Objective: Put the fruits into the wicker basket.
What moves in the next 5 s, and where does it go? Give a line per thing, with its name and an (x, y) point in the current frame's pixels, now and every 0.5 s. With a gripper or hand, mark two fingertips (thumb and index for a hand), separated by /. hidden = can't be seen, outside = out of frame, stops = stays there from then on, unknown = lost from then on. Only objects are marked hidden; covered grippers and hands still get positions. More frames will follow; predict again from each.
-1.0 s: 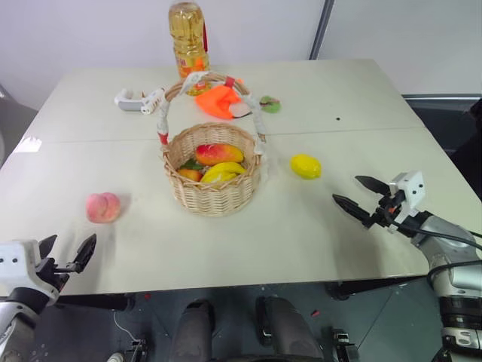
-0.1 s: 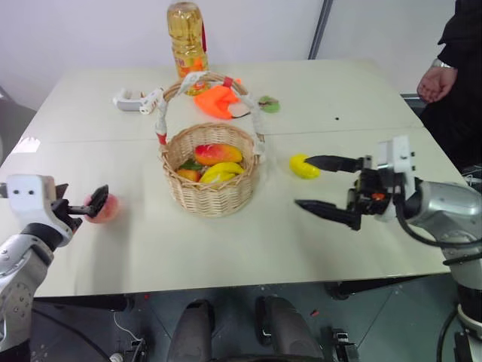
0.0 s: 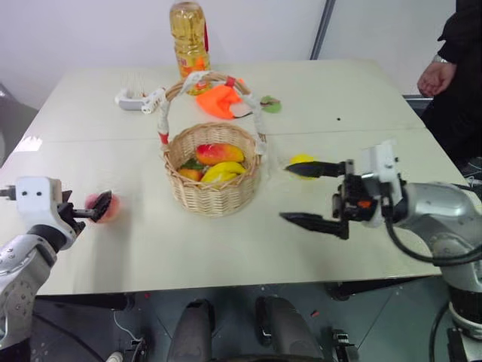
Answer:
pink peach: (103, 207) (108, 204) (119, 174) (201, 146) (232, 147) (234, 150) (235, 152) (236, 154) (233, 157) (248, 152) (320, 134)
yellow lemon: (306, 166) (306, 166) (306, 166) (306, 166) (306, 166) (272, 159) (238, 151) (213, 158) (202, 162) (215, 157) (283, 132)
wicker basket: (213, 155) (213, 155) (213, 155) (213, 155) (213, 155) (213, 155) (213, 155) (212, 155) (207, 155) (223, 149) (300, 123)
left gripper: (72, 191)/(111, 191) (92, 198)/(126, 199) (99, 167)/(130, 173) (186, 134)/(213, 149) (203, 154)/(224, 185) (187, 161)/(209, 189) (171, 168)/(194, 194) (164, 171)/(188, 196) (170, 166)/(196, 191) (179, 164)/(204, 189) (188, 164)/(211, 189)
right gripper: (279, 214)/(284, 168) (265, 228)/(267, 179) (261, 223)/(264, 173) (261, 209)/(269, 163) (288, 170)/(310, 149) (258, 167)/(281, 146) (229, 164)/(251, 142) (213, 168)/(235, 139) (246, 161)/(266, 136) (263, 131)/(274, 127) (344, 111)/(355, 109)
human hand: (435, 94)/(425, 96) (459, 81)/(450, 84) outside outside outside outside outside (467, 133)/(462, 122) (463, 124)/(461, 115) outside (456, 117)/(446, 114)

